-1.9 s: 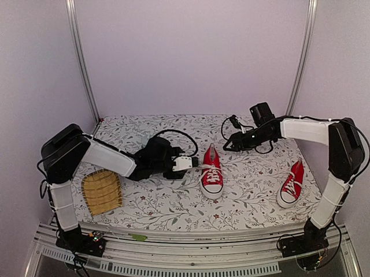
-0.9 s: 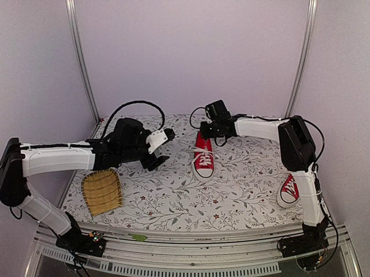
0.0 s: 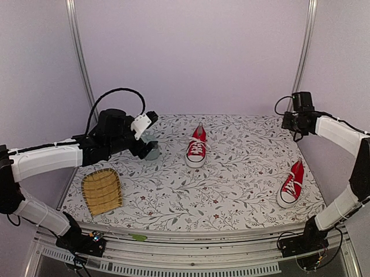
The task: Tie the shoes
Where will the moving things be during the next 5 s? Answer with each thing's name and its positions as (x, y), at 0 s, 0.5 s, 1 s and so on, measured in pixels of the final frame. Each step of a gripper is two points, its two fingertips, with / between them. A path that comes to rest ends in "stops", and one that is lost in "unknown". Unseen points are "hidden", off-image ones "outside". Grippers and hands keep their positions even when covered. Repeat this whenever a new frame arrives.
red sneaker with white laces: (291, 186) (288, 186) (283, 186) (250, 163) (234, 150) (234, 149) (236, 147) (242, 168) (223, 196) stops
robot's left gripper: (141, 125)/(156, 143) (141, 126)/(156, 145) (150, 135)/(160, 153) (191, 148)/(193, 176) (221, 170)/(218, 198) (221, 171)/(222, 194) (221, 179)/(221, 179) (202, 165)/(202, 165) (184, 169)/(184, 169) (179, 173)/(179, 173) (182, 171)/(182, 171)
robot's right gripper: (283, 122)/(296, 125) (293, 165)/(303, 168) (283, 160)/(284, 160) (230, 128)/(231, 128) (219, 118)/(220, 119) (220, 116)/(221, 116) (223, 115)/(223, 115) (232, 143)/(233, 143) (205, 167)/(212, 167) (220, 146)/(240, 144) (243, 172)/(256, 175)

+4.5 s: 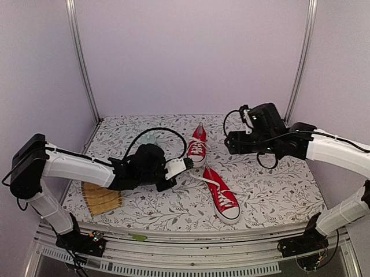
red sneaker with white laces: (222, 197) (222, 197) (222, 197) (220, 197) (220, 197) (220, 197) (220, 197) (220, 197) (219, 196) (218, 196) (213, 202)
robot's left gripper: (178, 173)/(178, 173) (182, 171)/(182, 171) (182, 174)/(182, 174) (181, 174)/(181, 174) (179, 172)/(179, 172) (177, 170)/(177, 170) (175, 168)/(175, 168) (175, 168)/(175, 168) (175, 168)/(175, 168) (176, 171)/(176, 171) (190, 188)/(190, 188)
robot's right gripper: (225, 142)/(245, 141) (242, 177)/(256, 180) (239, 203)/(249, 206) (242, 199)/(244, 200) (242, 171)/(242, 171) (211, 175)/(211, 175) (222, 167)/(228, 166) (234, 193)/(242, 190) (224, 188)/(232, 185) (222, 183)/(222, 183) (223, 193)/(223, 193)

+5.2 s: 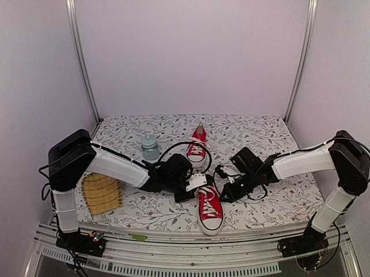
robot's left gripper: (196, 192)/(196, 192) (188, 175)/(188, 175) (172, 186)/(174, 191) (156, 192)/(161, 206) (161, 200)/(161, 200) (187, 186)/(187, 186) (193, 183)/(193, 183) (188, 171)/(188, 171) (183, 173)/(183, 173) (183, 172)/(183, 172) (184, 159)/(184, 159)
robot's right gripper: (220, 200)/(220, 200) (243, 177)/(243, 177) (249, 165)/(249, 165) (247, 171)/(247, 171) (246, 173)/(246, 173) (230, 160)/(231, 160) (187, 163)/(191, 165) (196, 165)/(202, 165) (202, 183)/(207, 182) (204, 187)/(205, 187) (206, 186)/(206, 186)

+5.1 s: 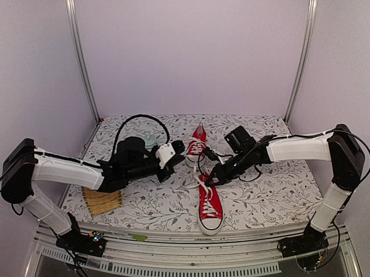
robot's left gripper: (184, 158)/(184, 158) (183, 160)/(183, 160) (188, 153)/(188, 153) (204, 152)/(204, 152) (209, 152)/(212, 158) (199, 134)/(210, 155) (194, 167)/(199, 184) (202, 170)/(207, 183) (198, 176)/(203, 185) (198, 182)/(198, 182) (199, 182)/(199, 182)
robot's right gripper: (206, 185)/(206, 185) (205, 190)/(208, 190) (207, 185)/(208, 185) (209, 183)/(209, 183) (210, 183)/(210, 183) (209, 181)/(209, 181) (209, 180)/(210, 180) (209, 180)/(210, 180) (210, 180)/(210, 180) (211, 177)/(211, 177) (212, 173)/(216, 169)

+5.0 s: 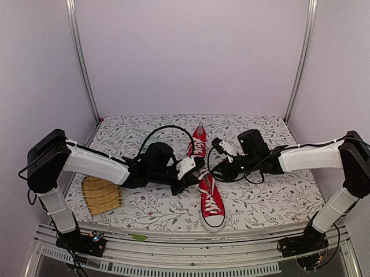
robot's left gripper: (199, 182)/(199, 182) (198, 180)/(198, 180) (198, 177)/(198, 177) (199, 172)/(199, 172) (197, 172)/(197, 172) (196, 171)/(196, 171) (199, 171)/(199, 171) (201, 170)/(201, 170) stops
robot's right gripper: (211, 173)/(215, 169) (211, 189)/(213, 183) (207, 180)/(208, 178) (207, 173)/(209, 169) (202, 175)/(208, 163) (201, 174)/(205, 164) (206, 172)/(209, 161) (202, 175)/(204, 165) (209, 170)/(211, 160) (204, 174)/(207, 166) (200, 172)/(203, 165)

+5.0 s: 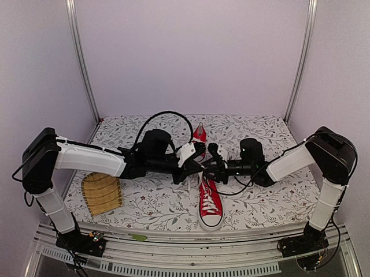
robot's left gripper: (202, 169)/(202, 169) (204, 169)/(204, 169) (204, 172)/(204, 172) (191, 171)/(194, 180) (174, 165)/(179, 176) (172, 175)/(178, 187) (181, 178)/(181, 178) (194, 158)/(194, 158) (201, 165)/(201, 166) (205, 174)/(205, 174) (204, 181)/(204, 181)
robot's right gripper: (200, 172)/(203, 165) (210, 169)/(210, 168) (213, 173)/(213, 172) (208, 171)/(208, 171) (205, 171)/(205, 171) (205, 171)/(205, 171) (206, 171)/(206, 171) (207, 170)/(207, 170) (208, 169)/(208, 169) (208, 169)/(208, 168) (207, 171)/(210, 165)

